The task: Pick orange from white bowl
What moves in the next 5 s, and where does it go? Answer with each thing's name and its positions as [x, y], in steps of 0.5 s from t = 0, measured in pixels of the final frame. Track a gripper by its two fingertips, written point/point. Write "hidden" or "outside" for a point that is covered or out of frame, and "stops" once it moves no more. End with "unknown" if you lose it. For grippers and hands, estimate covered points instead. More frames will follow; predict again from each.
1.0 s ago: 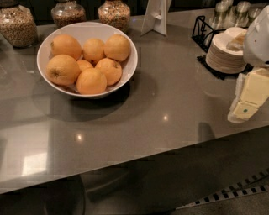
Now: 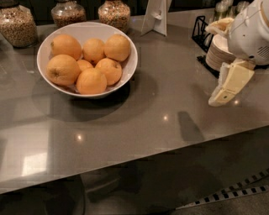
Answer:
robot gripper with cream fingers: [212, 103]/[207, 29] [191, 83]/[182, 12] [178, 72]/[165, 4] [168, 64]/[153, 1] [158, 60]/[136, 0] [145, 55]/[122, 6] [135, 52]/[116, 15] [126, 48]/[113, 25] [123, 55]/[108, 29] [124, 58]/[108, 33] [123, 61]/[107, 36]

